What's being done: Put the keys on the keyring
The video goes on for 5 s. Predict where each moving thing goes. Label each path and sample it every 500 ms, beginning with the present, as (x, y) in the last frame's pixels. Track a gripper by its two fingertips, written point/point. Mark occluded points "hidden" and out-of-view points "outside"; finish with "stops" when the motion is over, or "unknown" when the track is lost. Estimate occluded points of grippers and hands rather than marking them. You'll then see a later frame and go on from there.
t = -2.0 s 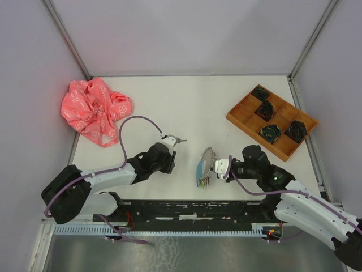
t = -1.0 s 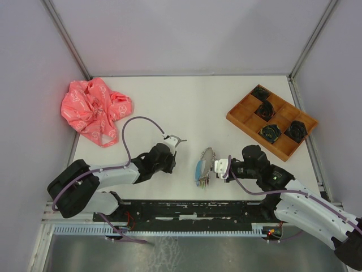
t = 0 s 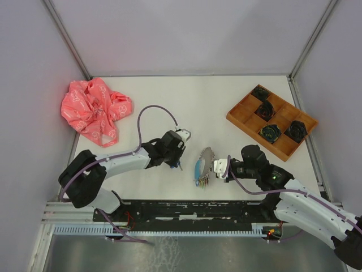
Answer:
key with blue tag: (175, 165) (175, 165) (175, 165) (175, 165) (175, 165) (175, 165) (175, 164) (178, 160) (182, 155) hidden (201, 168)
robot's left gripper: (178, 161)/(178, 161) (176, 159)/(176, 159) (173, 156)/(178, 159) (174, 159)/(177, 160) (175, 157)/(177, 158) (176, 158)/(176, 159) (176, 158)/(176, 158) (178, 152)/(178, 152) (187, 153)/(187, 153) (193, 159)/(193, 159) (201, 164)/(201, 164)
robot's right gripper: (210, 170)/(210, 170) (210, 170)/(210, 170) (210, 170)/(210, 170) (210, 171)/(210, 171) (210, 171)/(210, 171) (210, 171)/(210, 171) (210, 171)/(210, 171) (210, 170)/(210, 170) (211, 167)/(211, 167) (212, 162)/(212, 162) (211, 160)/(211, 160)

